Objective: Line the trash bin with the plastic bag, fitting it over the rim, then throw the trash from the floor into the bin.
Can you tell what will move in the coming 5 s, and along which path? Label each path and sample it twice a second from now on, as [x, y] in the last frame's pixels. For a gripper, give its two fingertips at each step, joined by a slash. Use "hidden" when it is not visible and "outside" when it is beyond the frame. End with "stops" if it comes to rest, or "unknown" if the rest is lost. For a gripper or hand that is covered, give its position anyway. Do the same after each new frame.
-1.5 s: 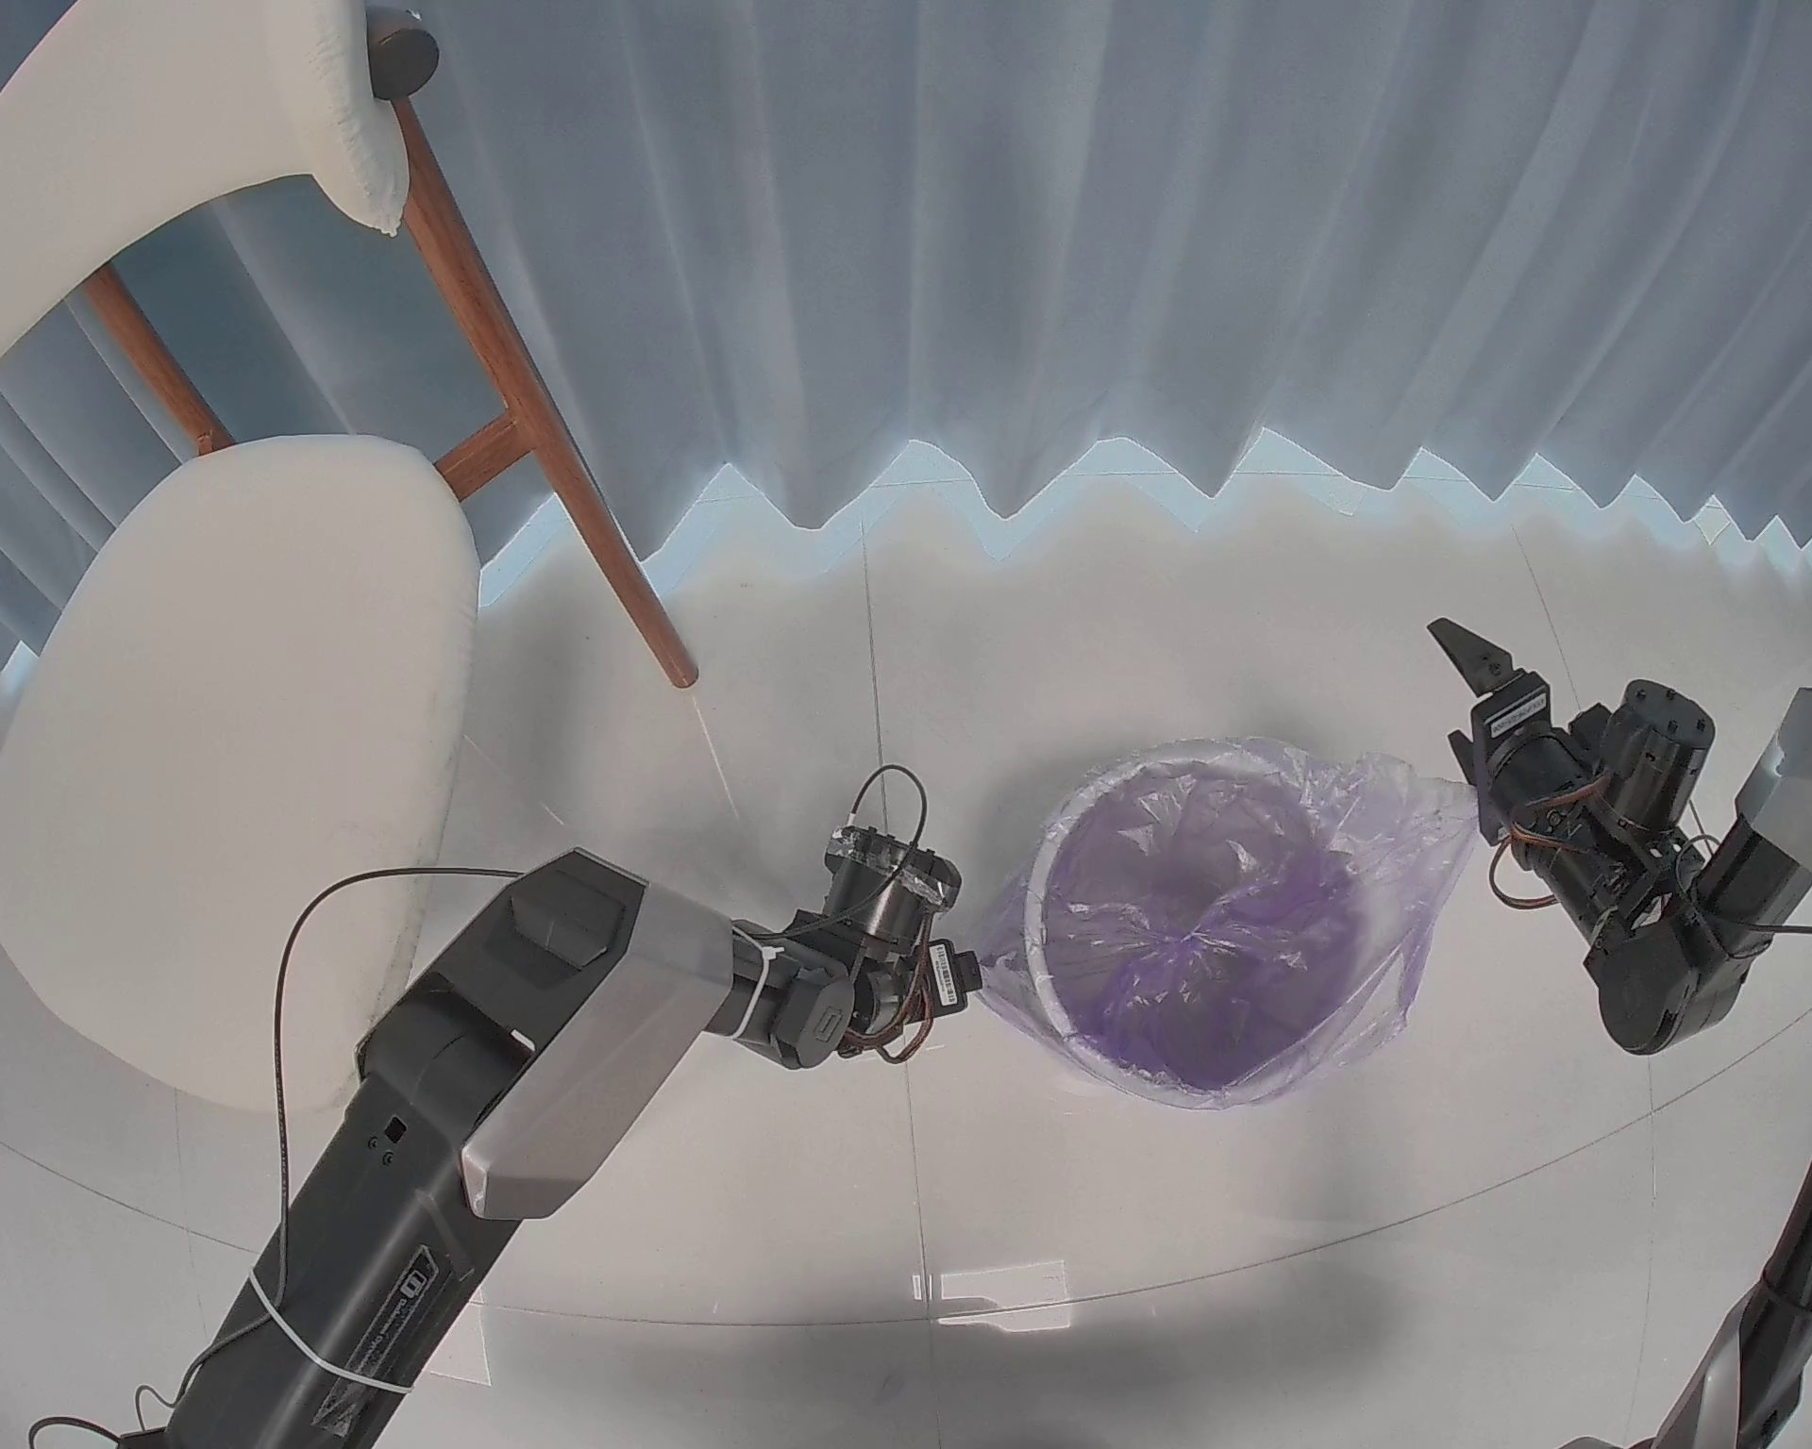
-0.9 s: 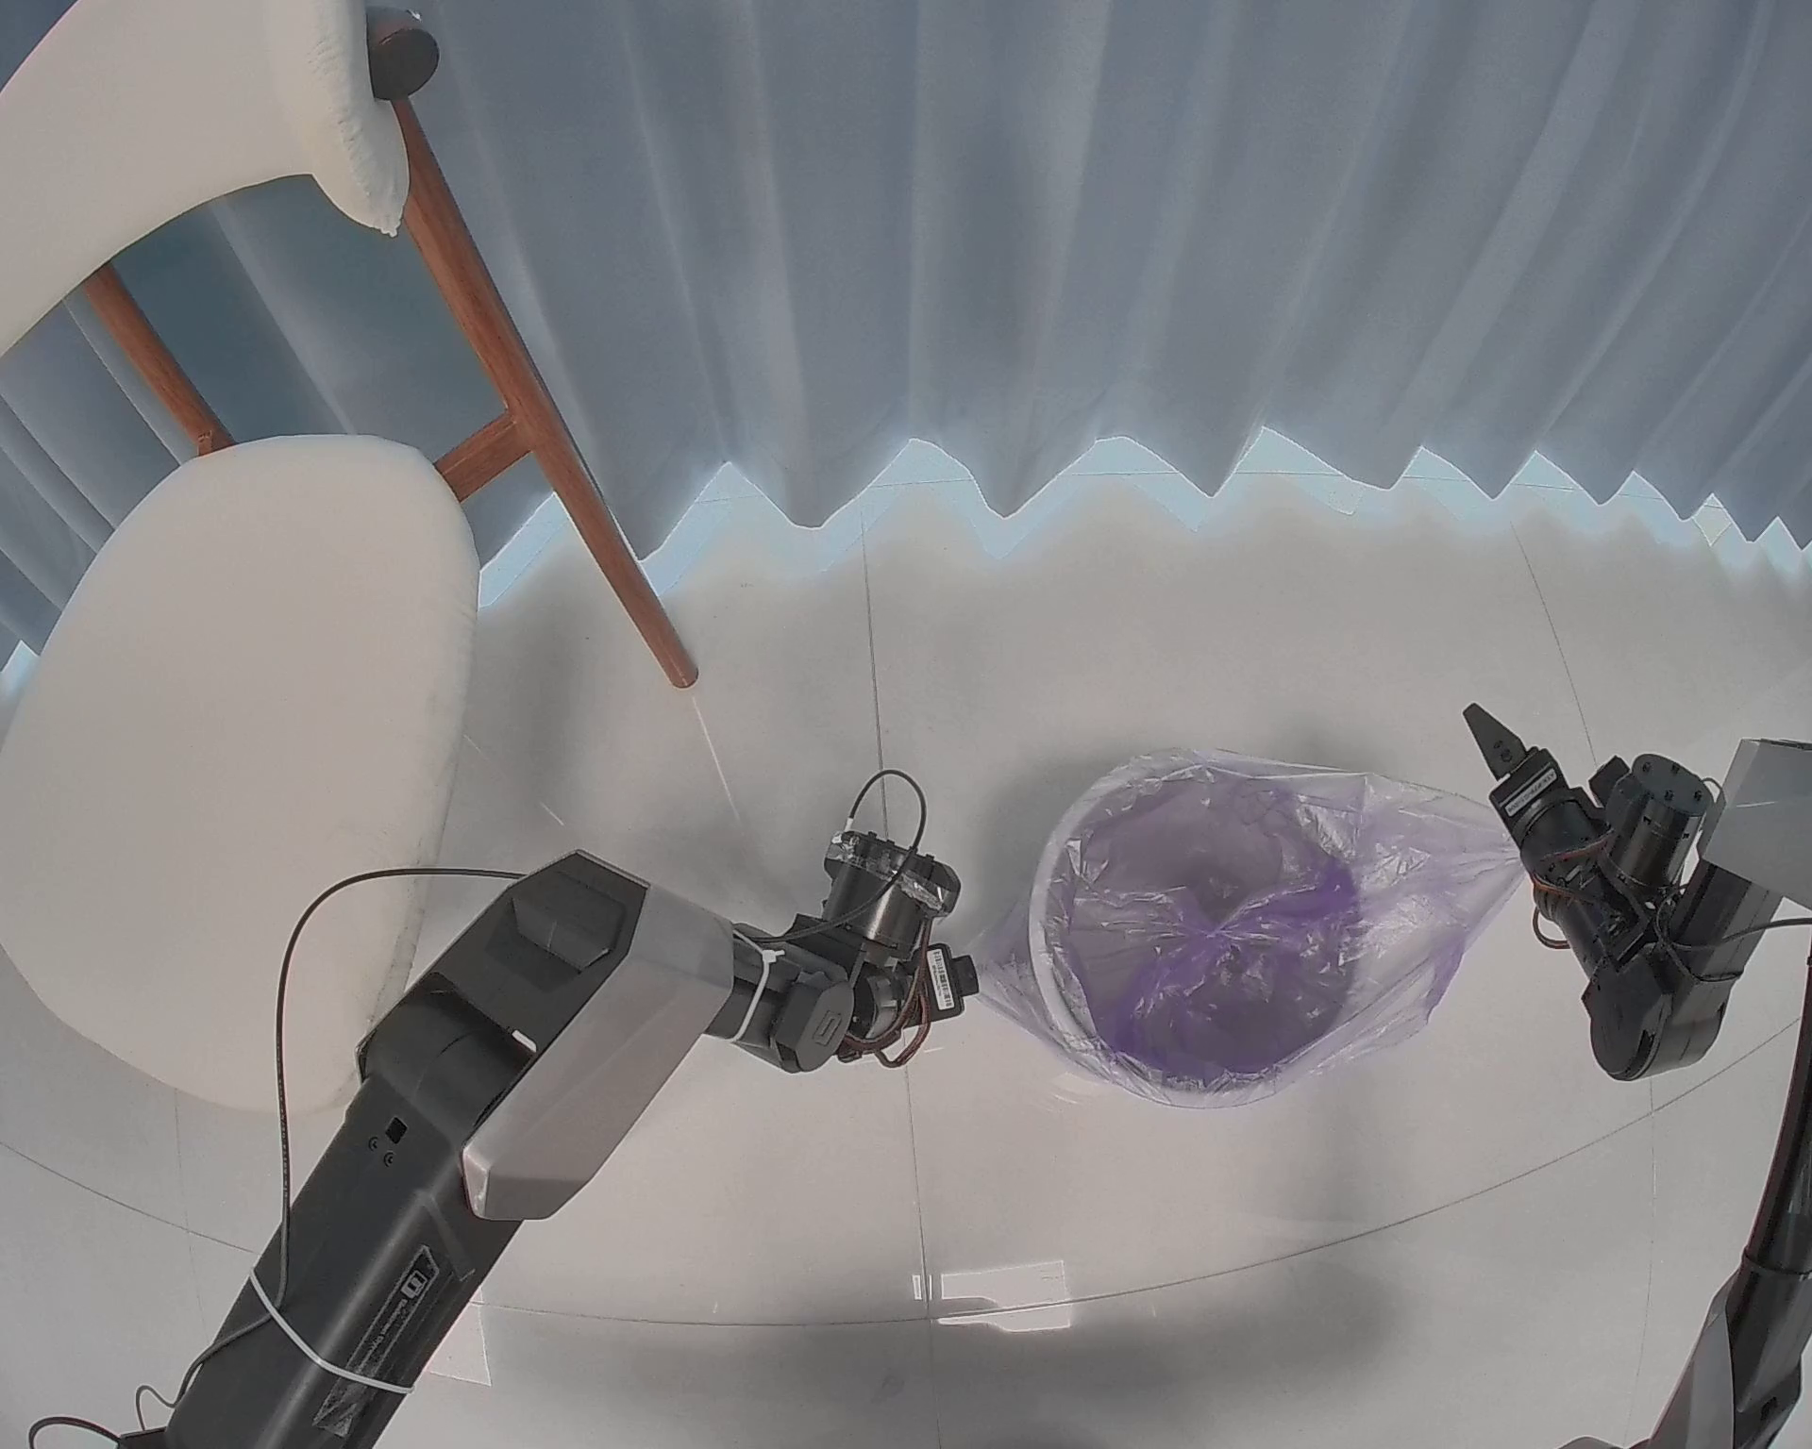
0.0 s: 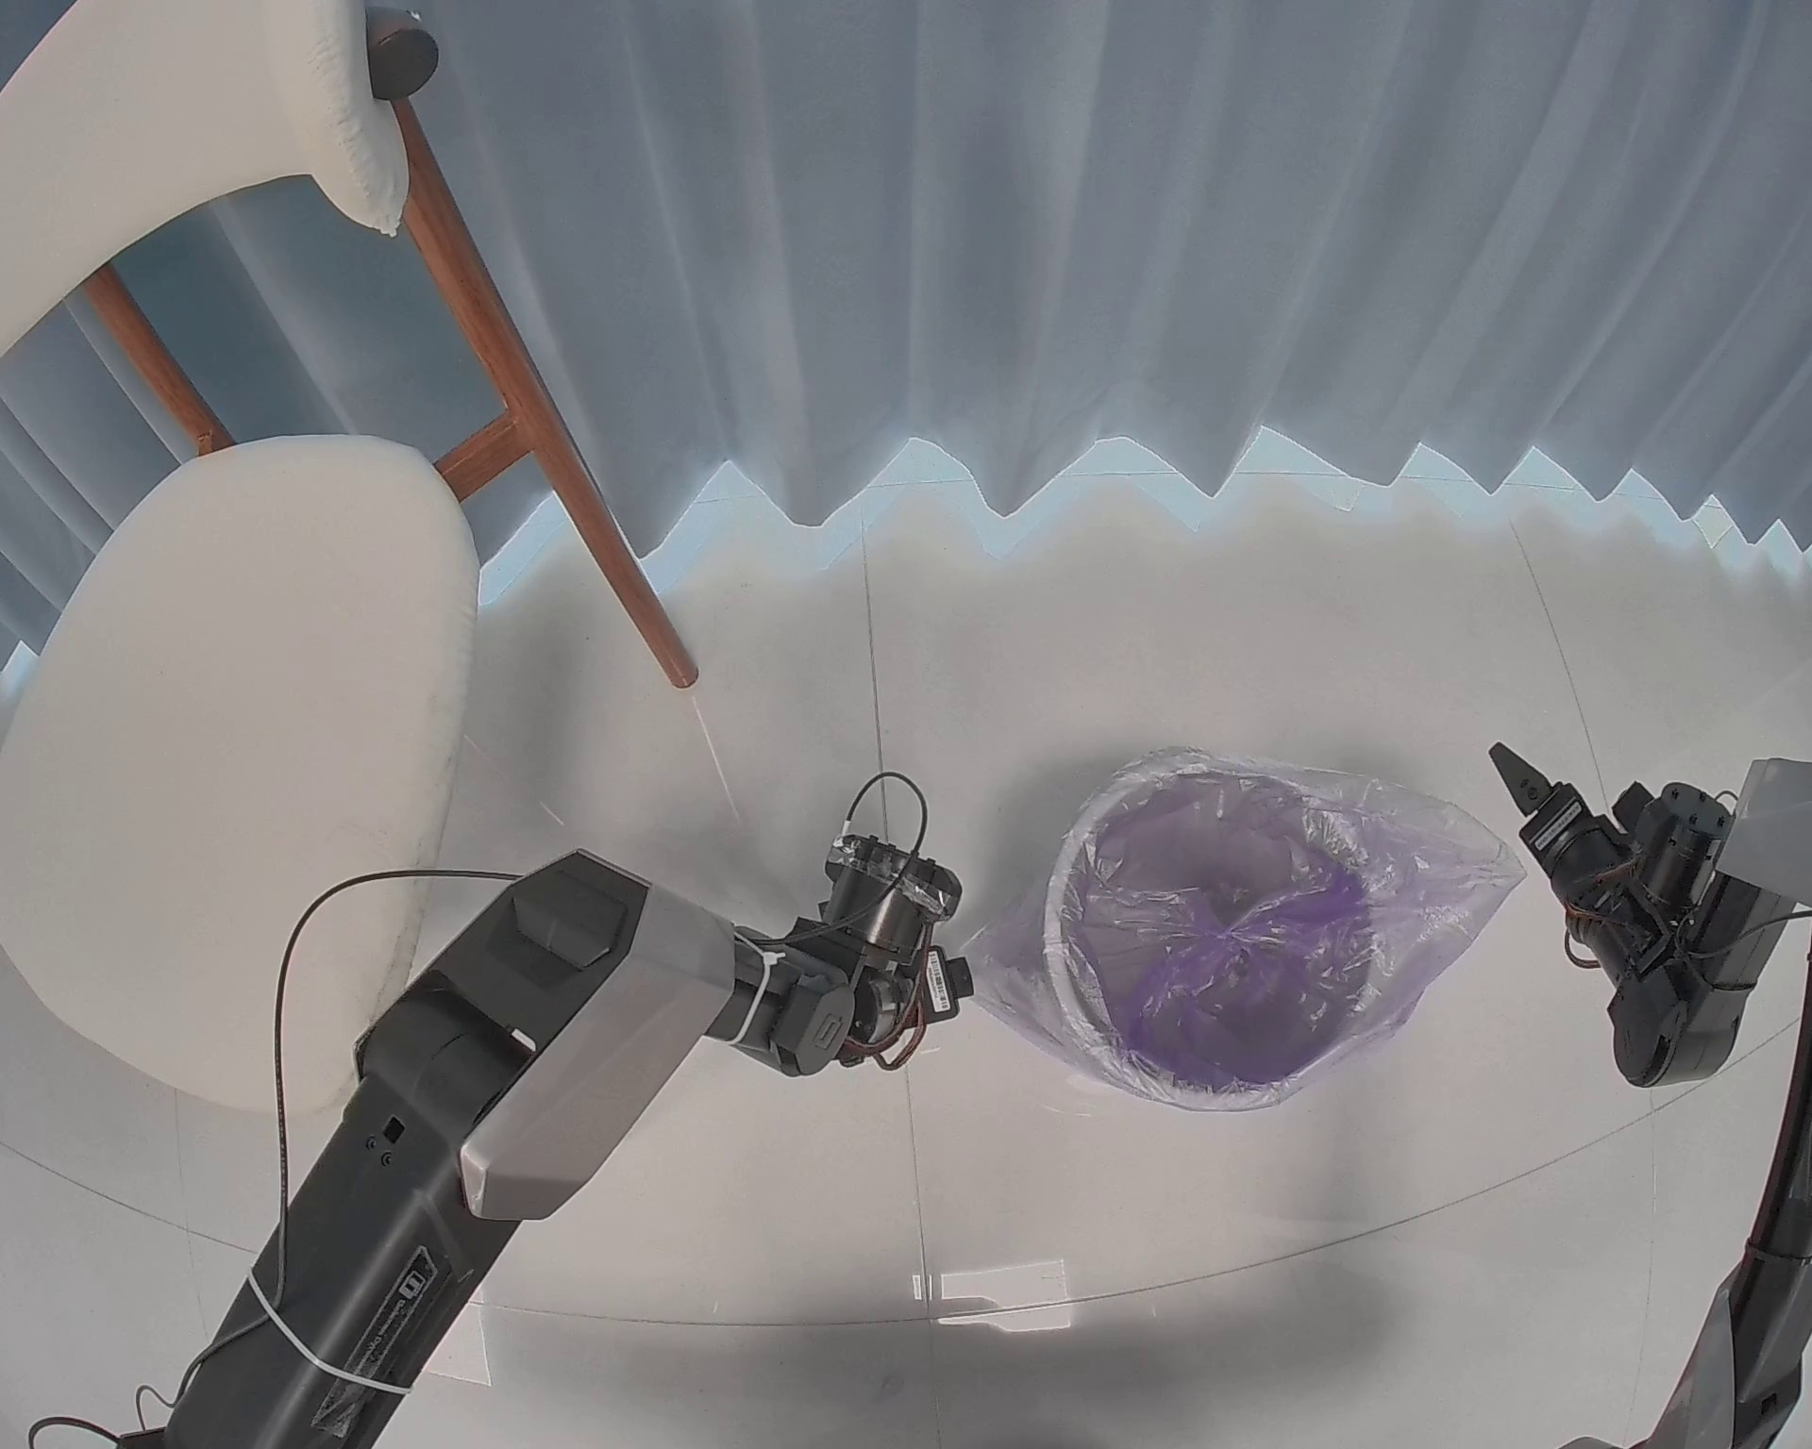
purple plastic bag: [1232, 928] [1230, 928] [1229, 928] [1203, 942] [1178, 951] [1174, 952] [1170, 953] [1167, 963] [1169, 1010] stops
round white trash bin: [1200, 931] [1200, 931] [1200, 931] [1209, 931] [1181, 931] [1184, 935] [1187, 939] [1189, 952] [1186, 999] stops
robot's left gripper: [840, 1004]/[956, 976] [814, 1001]/[937, 956] [746, 979]/[877, 913] [658, 887]/[784, 799] [600, 886]/[725, 792] [597, 879]/[722, 782] [576, 890]/[698, 792] [514, 899]/[629, 796] [424, 867]/[538, 788] [500, 977]/[616, 921] [512, 944]/[619, 897]
robot's right gripper: [1499, 758]/[1545, 823] [1499, 817]/[1546, 886] [1487, 898]/[1536, 969] [1372, 911]/[1433, 971] [1305, 926]/[1369, 982] [1394, 950]/[1457, 1017] [1358, 902]/[1425, 980] [1241, 827]/[1330, 906] [1205, 854]/[1309, 910] [1202, 925]/[1312, 966] [1197, 923]/[1238, 938]

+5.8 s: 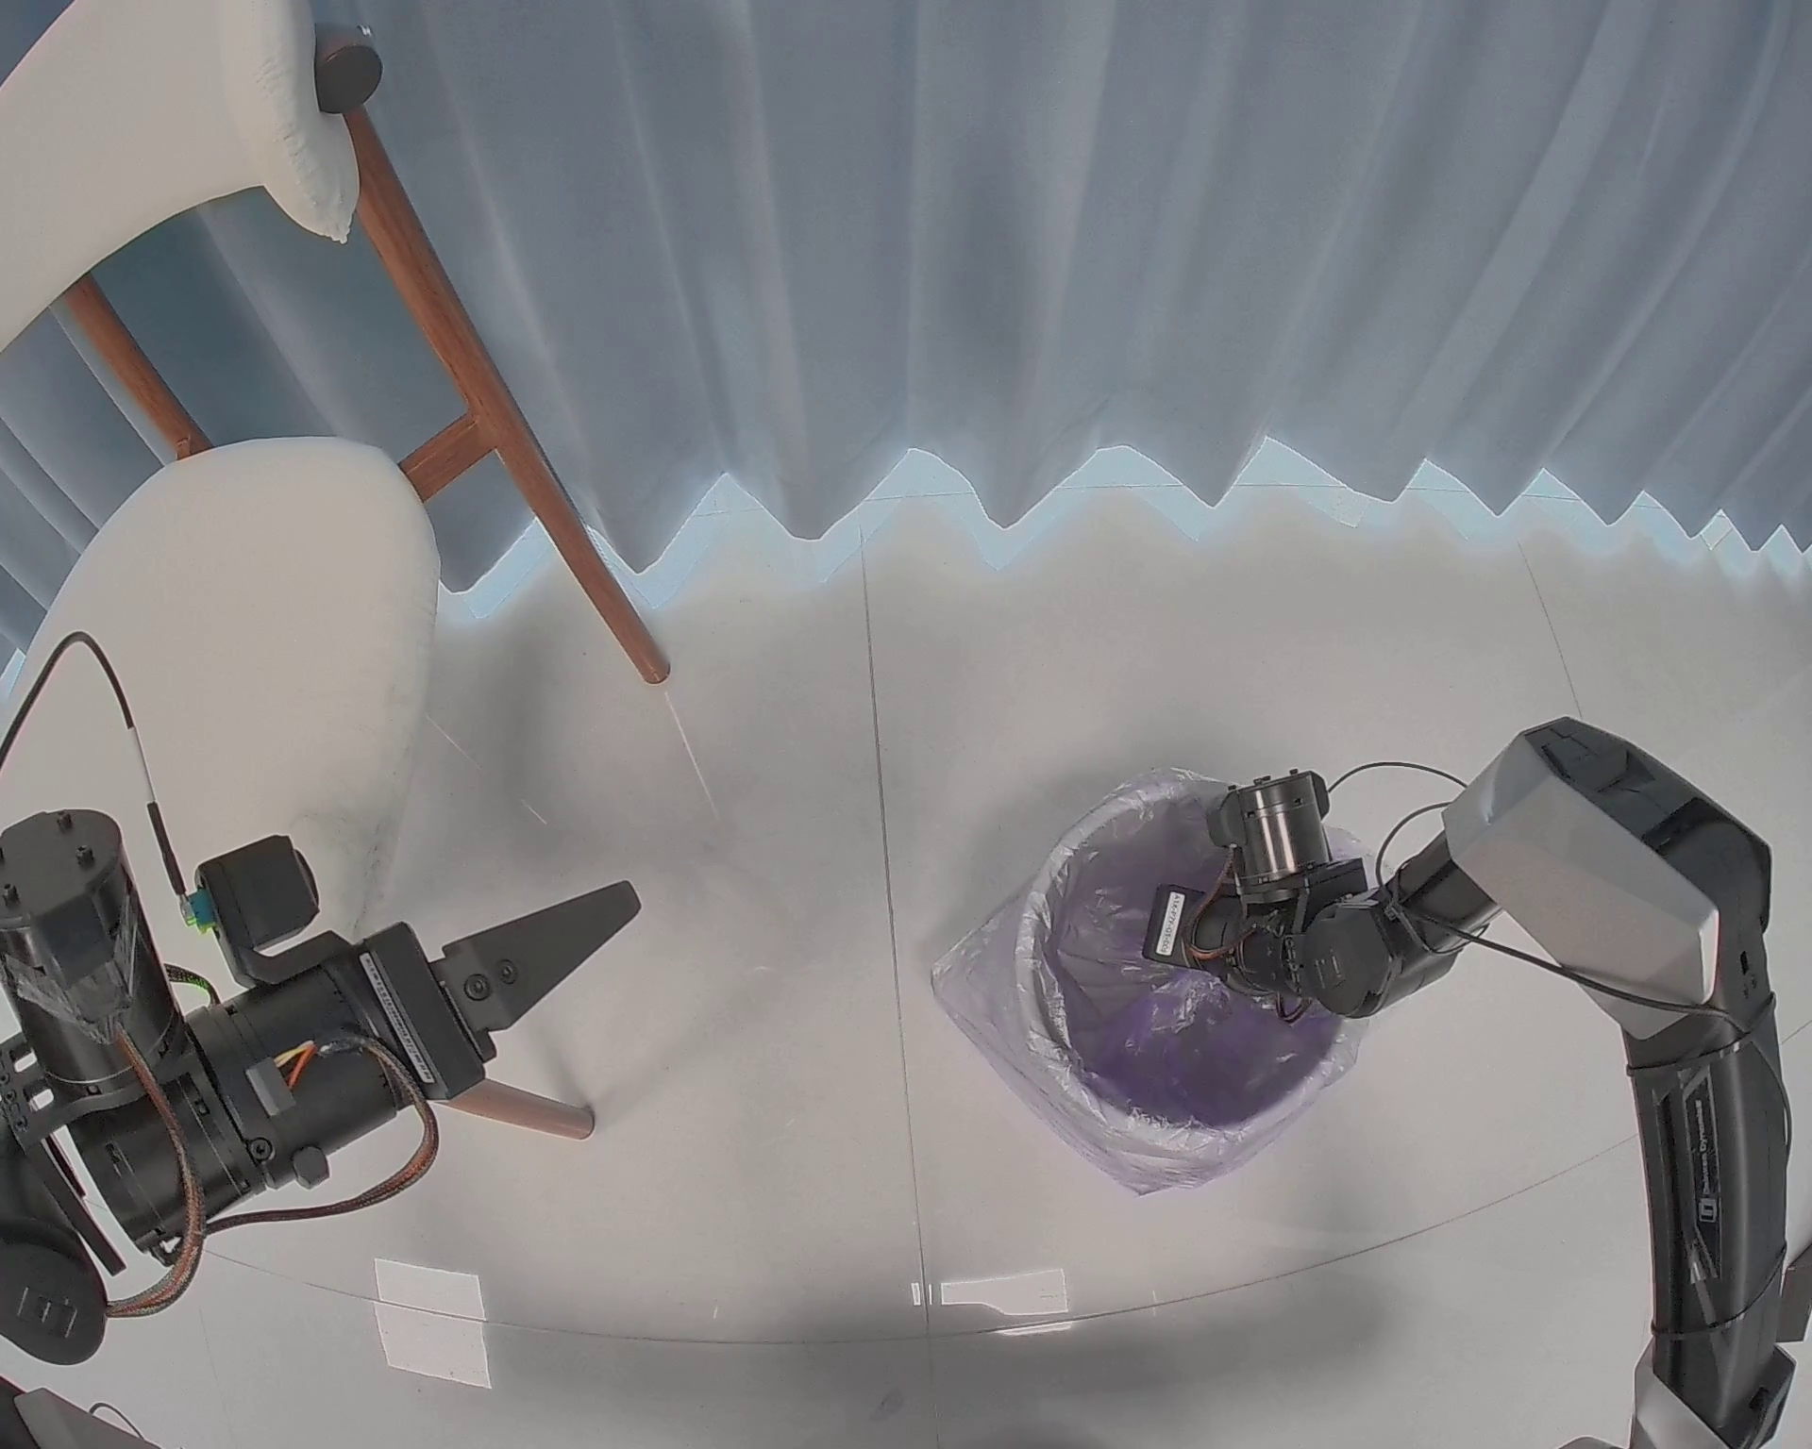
purple plastic bag: [1161, 974] [1186, 945] [1167, 971] [1172, 970] [1178, 968] [1176, 971] [1131, 977] [1106, 977] stops
round white trash bin: [1178, 962] [1206, 925] [1172, 962] [1172, 962] [1172, 962] [1174, 964] [1134, 968] [1098, 971] stops
robot's left gripper: [519, 946]/[628, 903] [522, 951]/[632, 909] [522, 952]/[633, 910] [518, 953]/[631, 916] [516, 936]/[627, 898] [441, 912]/[540, 858] [425, 908]/[527, 862] [413, 909]/[515, 862] [373, 890]/[476, 855] [338, 907]/[443, 892] [336, 910]/[440, 893]
robot's right gripper: [1174, 932]/[1180, 933] [1151, 952]/[1157, 954] [1143, 951]/[1149, 952] [1220, 878]/[1227, 881] [1490, 827]/[1495, 831] [1437, 914]/[1442, 916] [1330, 974]/[1336, 976] [1289, 995]/[1295, 998] [1476, 916]/[1481, 920] [1432, 920]/[1515, 969] [1371, 942]/[1460, 975]

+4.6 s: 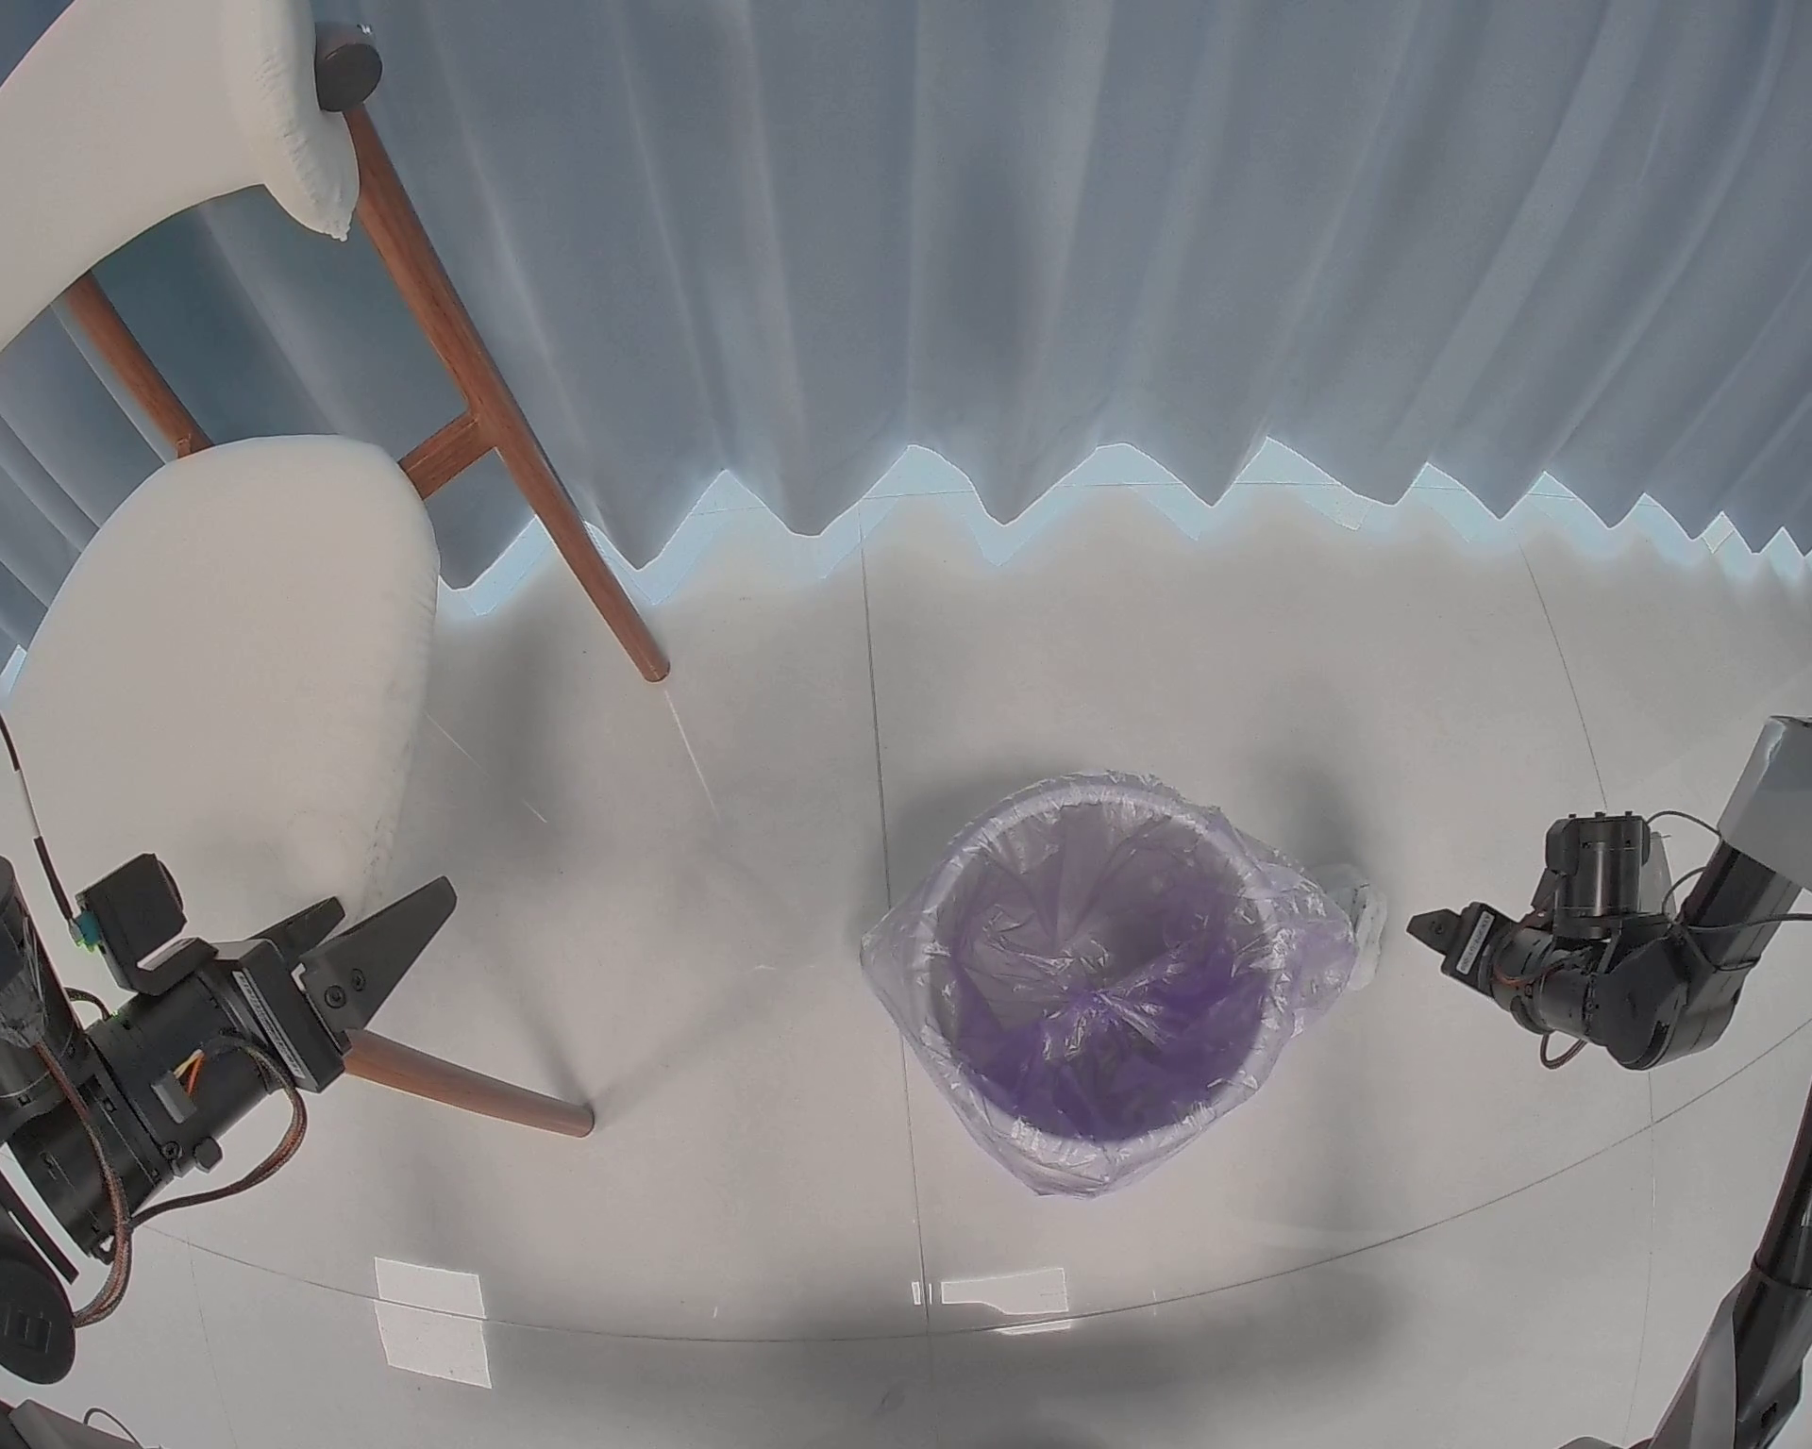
crumpled white trash: [1339, 923] [1339, 923] [1339, 923] [1339, 923] [1405, 940] [1527, 946] [1651, 925] [1709, 953] [1740, 1024] [1759, 1081] [1770, 1085]
robot's left gripper: [336, 909]/[441, 893] [335, 909]/[440, 892] [329, 914]/[434, 896] [318, 921]/[421, 901] [336, 924]/[443, 919] [377, 981]/[494, 1054] [265, 983]/[380, 1084] [136, 1067]/[249, 1143] [111, 1210]/[236, 1297] [148, 1233]/[301, 1381] [239, 1318]/outside
robot's right gripper: [1417, 933]/[1503, 980] [1361, 929]/[1449, 959] [1319, 905]/[1406, 928] [1345, 924]/[1361, 928] [1399, 956]/[1410, 959] [1518, 934]/[1530, 938] [1638, 929]/[1649, 934] [1693, 938]/[1704, 941] [1740, 1039]/[1751, 1038] [1746, 1084]/[1758, 1079] [1761, 1078]/[1773, 1071]

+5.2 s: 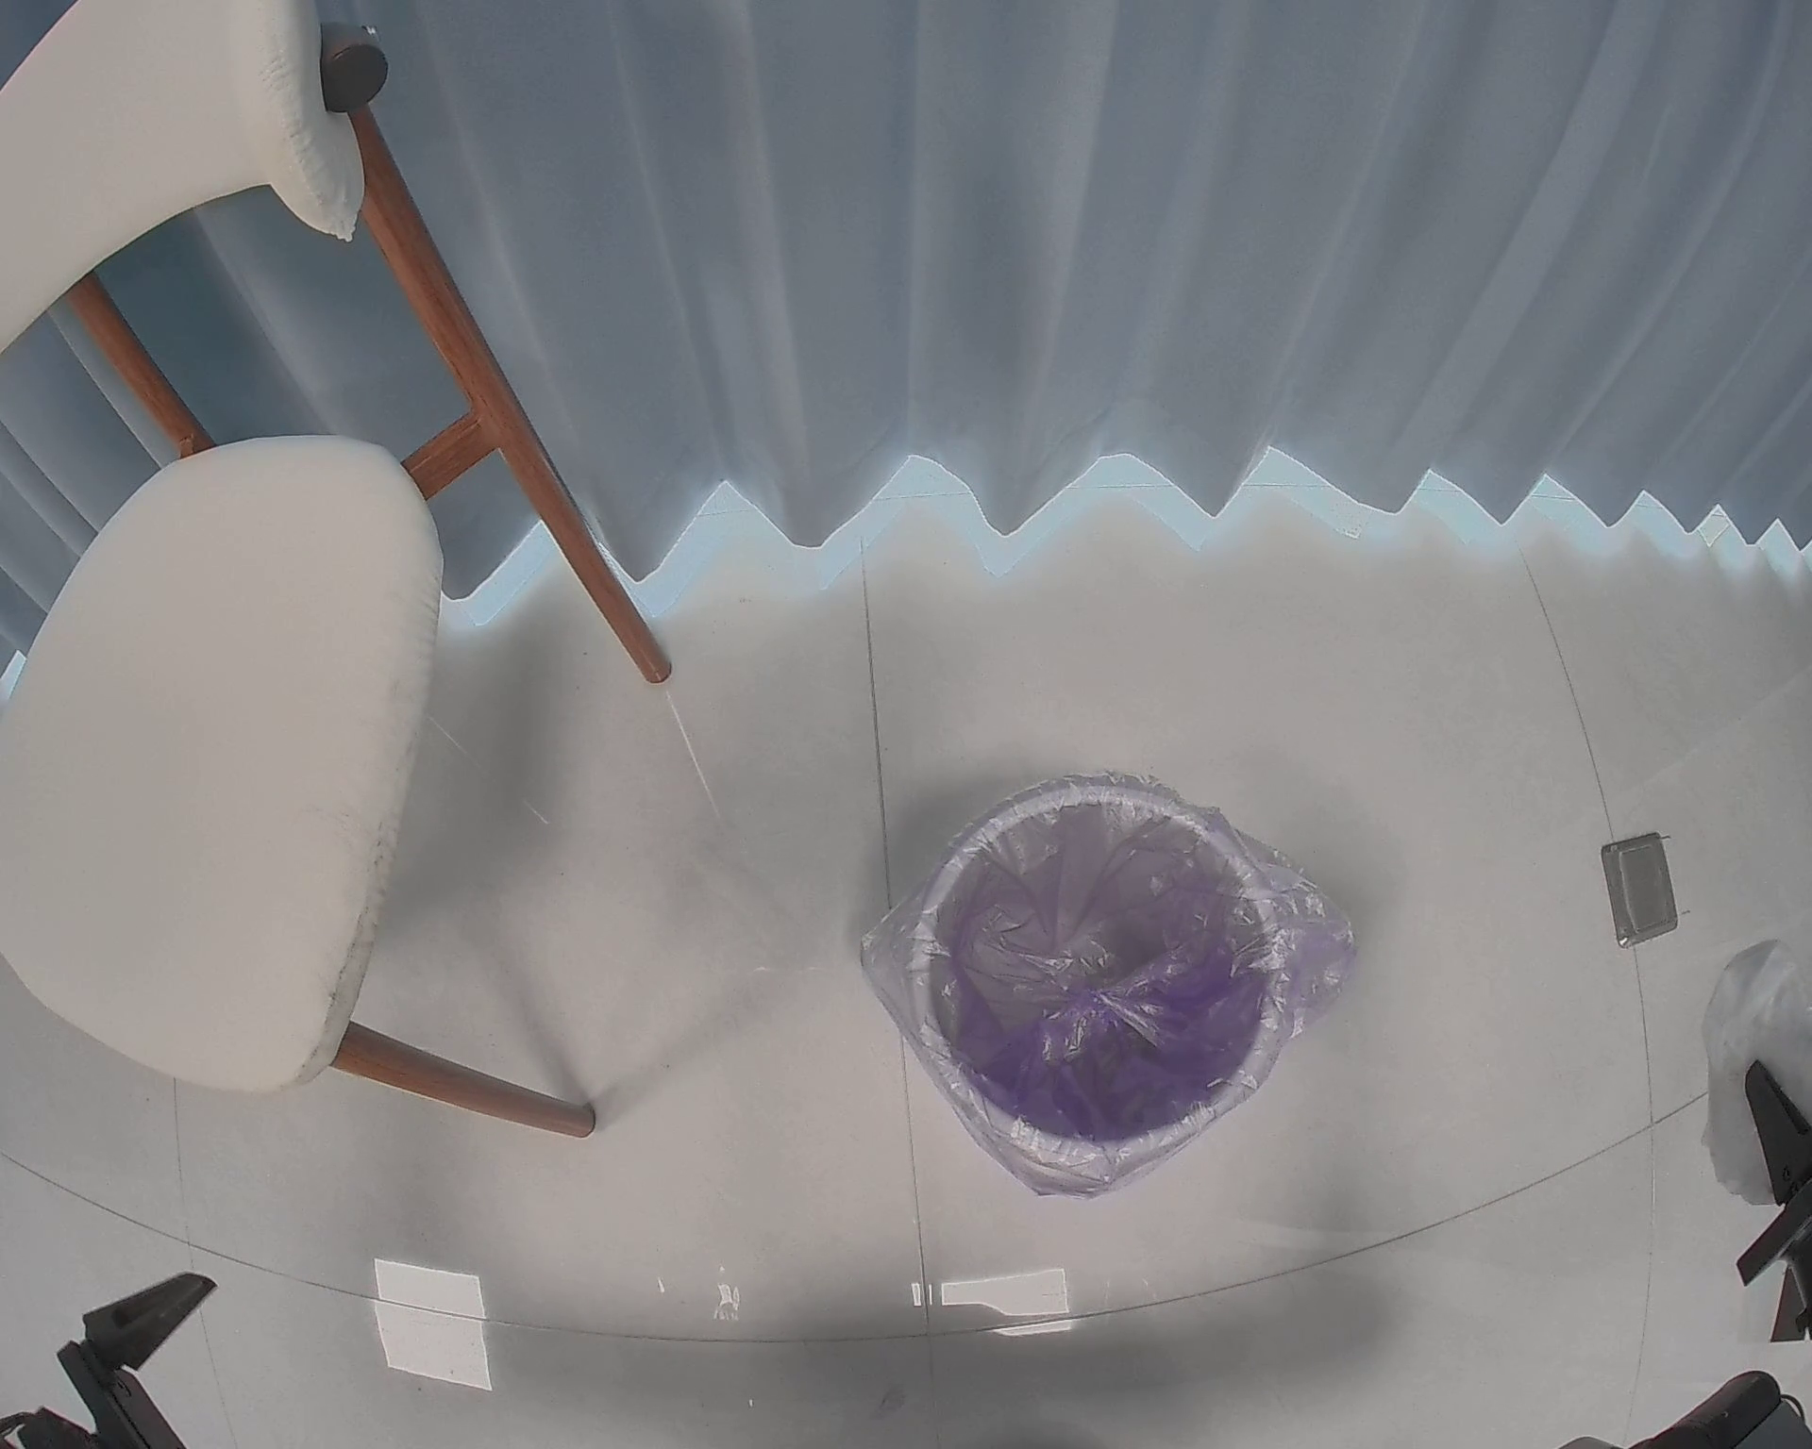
crumpled white trash: [1772, 1073] [1725, 1002] [1663, 953] [1542, 993] [1421, 1033] [1345, 1023] [1267, 968] [1203, 945] [1160, 961] [1126, 970] [1098, 972]
robot's left gripper: [211, 1286]/outside [61, 1197]/[200, 1274] [107, 1210]/[259, 1330] [87, 1220]/[215, 1287] stops
robot's right gripper: [1758, 1075]/[1770, 1068] [1773, 997]/[1784, 991] [1651, 960]/[1664, 953] [1555, 964]/[1568, 955] [1424, 1057]/[1438, 1044] [1350, 1038]/[1364, 1027] [1272, 979]/[1286, 970] [1212, 955]/[1226, 947] [1164, 971]/[1179, 962] [1124, 980]/[1138, 971] [1117, 990]/[1130, 982]

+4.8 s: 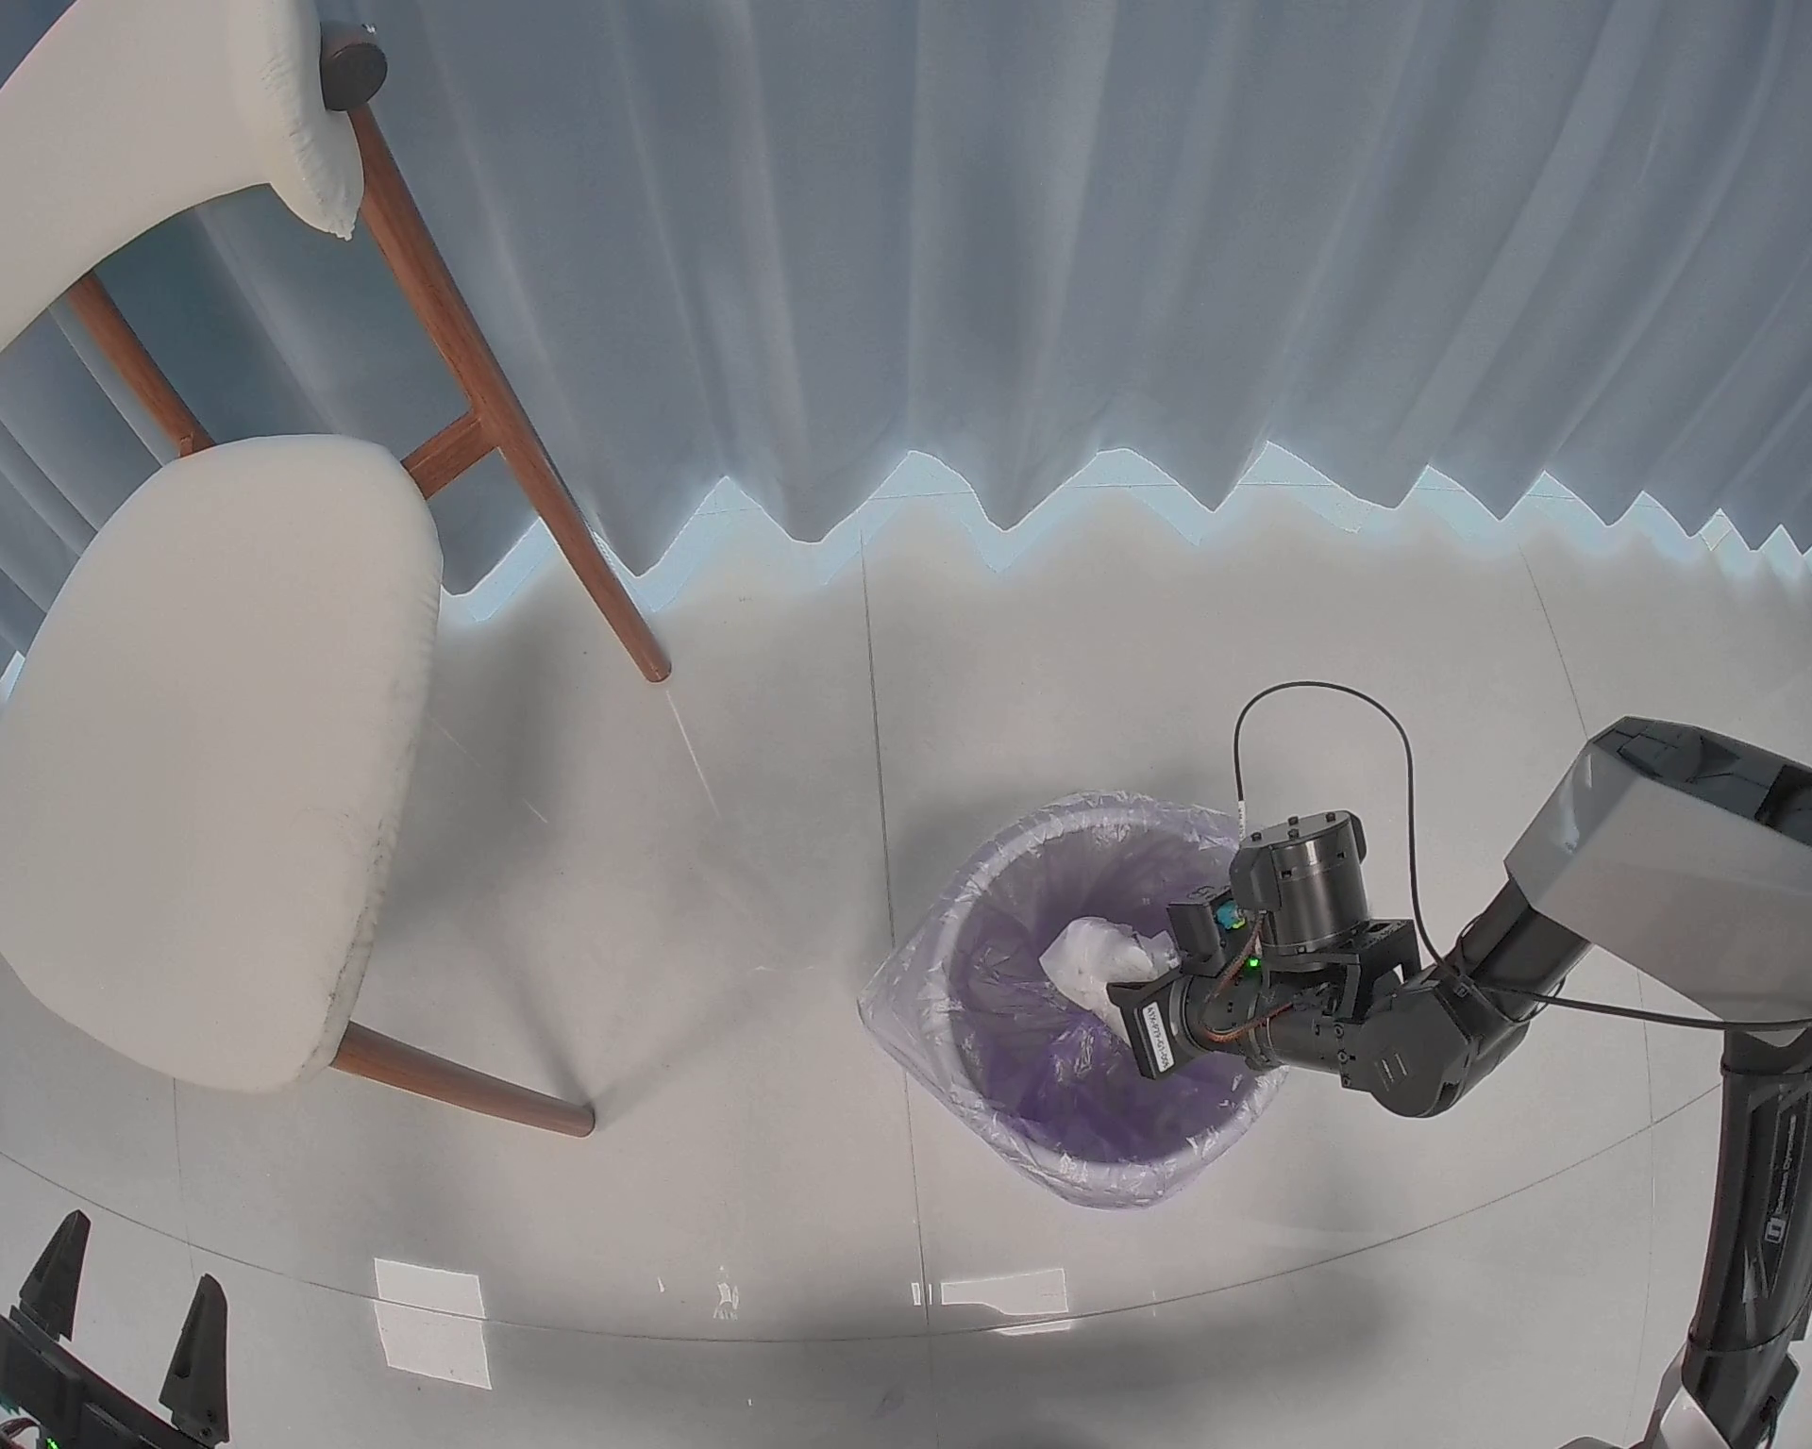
crumpled white trash: [1107, 974] [1084, 971] [1070, 971] [1084, 983] stops
robot's right gripper: [1119, 992]/[1133, 984] [1094, 993]/[1108, 985] [1078, 992]/[1092, 984] [1024, 1022]/[1136, 969] [1067, 997]/[1187, 944] [1214, 1015]/[1338, 957] [1502, 1070]/[1616, 1016] [1669, 1148]/[1768, 1092] [1708, 1206]/[1803, 1150] stops

